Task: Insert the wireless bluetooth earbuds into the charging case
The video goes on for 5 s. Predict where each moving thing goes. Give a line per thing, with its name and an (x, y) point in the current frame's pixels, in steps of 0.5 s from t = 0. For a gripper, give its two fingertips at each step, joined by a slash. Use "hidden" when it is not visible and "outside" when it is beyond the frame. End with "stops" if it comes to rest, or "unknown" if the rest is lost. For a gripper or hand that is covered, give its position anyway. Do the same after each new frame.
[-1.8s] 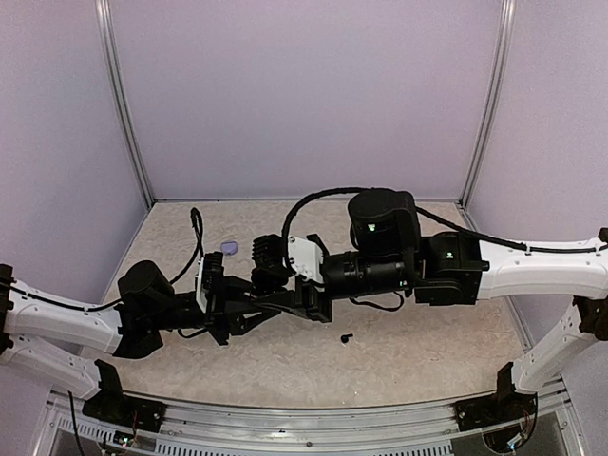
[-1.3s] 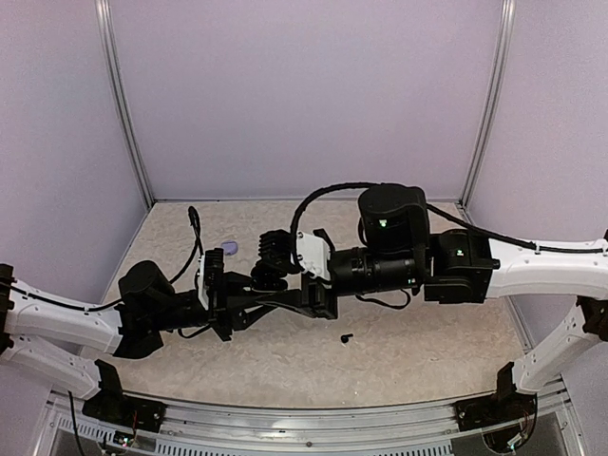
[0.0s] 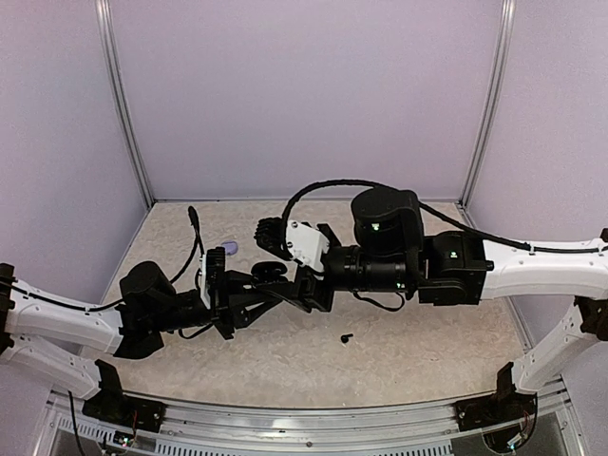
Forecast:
black earbud: (346, 338) (346, 338) (346, 338) (346, 338) (346, 338) (346, 338) hidden (355, 329) hidden hidden hidden
robot's right gripper: (259, 285)/(269, 248) (268, 284)/(280, 248) (282, 282)/(293, 246) (328, 274)/(340, 249) (342, 335)/(349, 318) (343, 343)/(349, 326) (341, 344)/(346, 329) (342, 329)/(348, 316) (338, 322)/(345, 309) (344, 331)/(351, 319) (347, 329)/(352, 321)

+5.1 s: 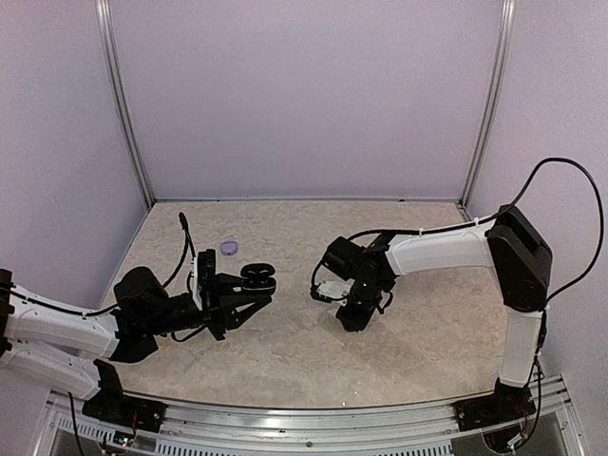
black charging case: (258, 278) (254, 265) (251, 250) (251, 244) (252, 244) (252, 245) (252, 245) (252, 244) (253, 246) (255, 249) (257, 252)
black earbud: hidden hidden (315, 226) (282, 226) (265, 233) (259, 238) (257, 239) (254, 238) (256, 242) (257, 245) (260, 249)
robot's left gripper: (266, 285)/(269, 296) (265, 280)/(268, 290) (258, 256)/(264, 265) (259, 250)/(264, 259) (260, 251)/(266, 260) (262, 252)/(267, 261) (261, 252)/(267, 260) (261, 251)/(267, 260) (261, 253)/(267, 262) (262, 255)/(268, 264) (264, 258)/(270, 268)
robot's right gripper: (348, 328)/(352, 322) (336, 294)/(340, 289) (318, 220)/(322, 216) (280, 225)/(283, 219) (264, 236)/(268, 229) (258, 240)/(261, 233) (258, 238)/(261, 231) (256, 236)/(259, 229) (259, 241)/(262, 234) (260, 246)/(264, 237) (265, 251)/(268, 243)

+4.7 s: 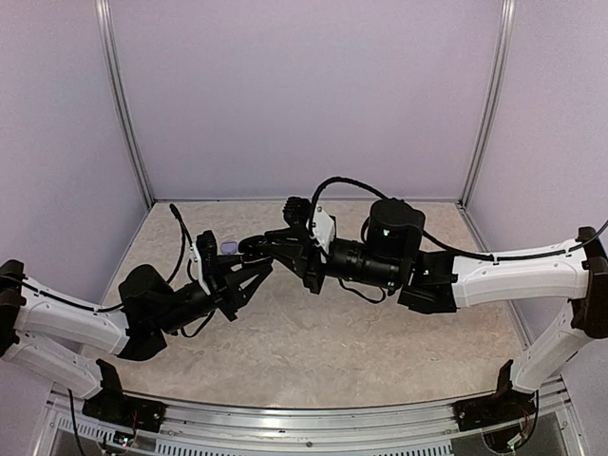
black charging case: (256, 250) (257, 254) (256, 254) (251, 249) (258, 262) (266, 269) (268, 272) (269, 273) (270, 276) stops
robot's left gripper: (263, 256)/(269, 265) (265, 259)/(270, 269) (264, 260)/(269, 270) (259, 252)/(264, 262) (267, 271)/(270, 282) (276, 279)/(278, 290) (277, 280)/(279, 291) (277, 281)/(279, 292) (278, 284)/(280, 296) stops
robot's right gripper: (263, 247)/(266, 239) (266, 252)/(269, 245) (268, 261)/(272, 248) (268, 274)/(274, 252) (288, 275)/(299, 235) (283, 279)/(295, 238) (276, 275)/(291, 237) (278, 279)/(289, 240) (279, 277)/(290, 239) (278, 285)/(287, 249) (280, 300)/(280, 263)

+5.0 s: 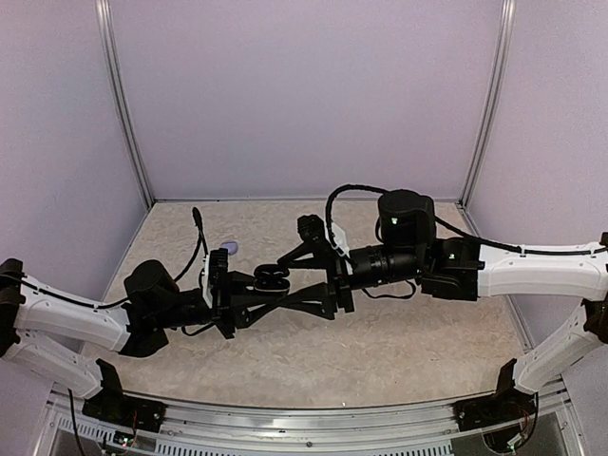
black charging case: (272, 278) (273, 282) (274, 286) (275, 286) (275, 285) (285, 269) (289, 276) (286, 299) (284, 300) (274, 272) (253, 235)
robot's left gripper: (280, 286)/(282, 298) (281, 288)/(282, 299) (282, 287)/(283, 298) (284, 288)/(285, 300) (285, 288)/(286, 299) (267, 259)/(278, 288) (260, 260)/(282, 308) (283, 287)/(292, 328) (287, 297)/(292, 322) (272, 261)/(283, 279) (243, 229)/(258, 233)
robot's right gripper: (280, 301)/(280, 264) (280, 302)/(278, 271) (283, 301)/(281, 276) (284, 294)/(284, 279) (284, 293)/(284, 283) (295, 266)/(297, 258) (292, 280)/(295, 276) (292, 301)/(294, 298) (292, 307)/(294, 303) (326, 264)/(334, 252) (359, 248)/(381, 238)

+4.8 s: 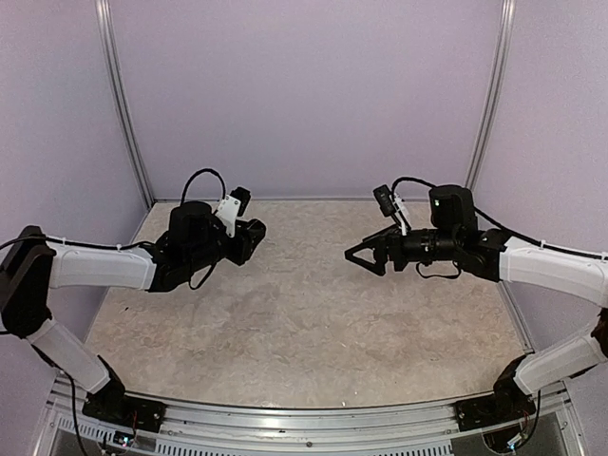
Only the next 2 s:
black charging case: (254, 231) (252, 244) (251, 254) stops
robot's left gripper: (248, 226)/(263, 233) (245, 240)/(259, 243) (246, 250)/(260, 252) (238, 227)/(269, 229) (186, 224)/(219, 215)
robot's right gripper: (347, 254)/(364, 242) (364, 241)/(387, 232) (360, 247)/(383, 238) (361, 240)/(384, 230) (390, 229)/(415, 222)

